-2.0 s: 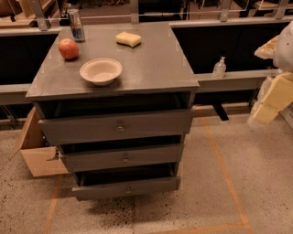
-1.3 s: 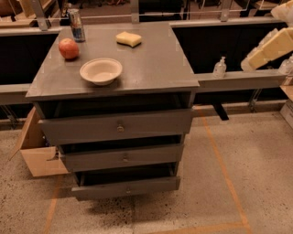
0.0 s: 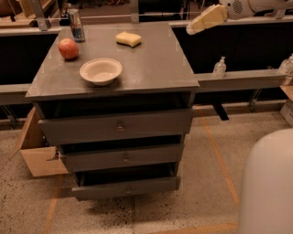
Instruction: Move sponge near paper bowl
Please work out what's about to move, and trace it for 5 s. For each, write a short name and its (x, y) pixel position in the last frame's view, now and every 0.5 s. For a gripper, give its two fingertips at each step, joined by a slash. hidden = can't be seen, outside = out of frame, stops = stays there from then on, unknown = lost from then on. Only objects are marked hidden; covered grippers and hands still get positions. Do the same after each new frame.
robot gripper: (190, 32)/(188, 28) (186, 31)/(184, 27) (182, 31)/(180, 27) (170, 31)/(169, 27) (158, 31)/(157, 28) (147, 34)/(147, 30) (138, 42)/(139, 38) (131, 48)/(133, 44) (129, 48)/(130, 43) (128, 48)/(129, 43) (126, 48)/(127, 43)

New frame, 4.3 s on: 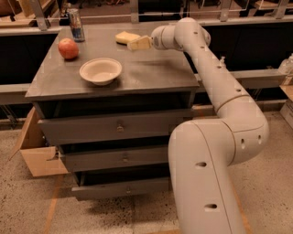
robot gripper: (129, 48)/(130, 43) (127, 48)/(128, 43) (125, 48)/(126, 43) (124, 49)/(125, 44) (123, 51)/(125, 46) (123, 52)/(124, 48) (121, 52)/(123, 48) (120, 52)/(122, 48) (120, 53)/(122, 48) (120, 52)/(122, 47) (118, 48)/(122, 43)

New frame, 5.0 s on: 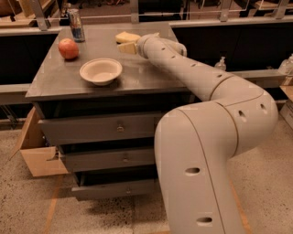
yellow sponge: (129, 39) (129, 39) (129, 39) (129, 39) (129, 39) (127, 39) (124, 39) (121, 40) (118, 39) (118, 34) (121, 35)
robot gripper: (118, 48)/(122, 43) (116, 44)/(123, 37) (115, 42)/(127, 32) (115, 43)/(129, 33) (114, 43)/(128, 33) (115, 42)/(126, 33) (119, 42)/(126, 34) (118, 41)/(124, 35) (116, 40)/(123, 34) (117, 36)/(123, 30) (123, 36)/(127, 30)

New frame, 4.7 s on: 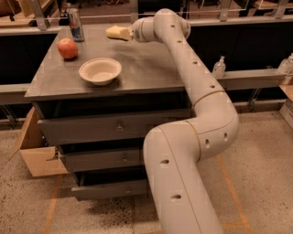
yellow sponge: (119, 33) (122, 36) (124, 38) (126, 37) (128, 33) (128, 45) (127, 59) (128, 66) (129, 67) stops
robot gripper: (119, 35)/(124, 29) (125, 37)/(128, 31) (128, 39)/(130, 32) (130, 38)/(132, 32) (133, 33)/(134, 27) (133, 46)/(133, 39) (131, 60)/(132, 53) (131, 68)/(132, 60) (131, 69)/(132, 61) (127, 70)/(130, 61) (124, 67)/(127, 59)

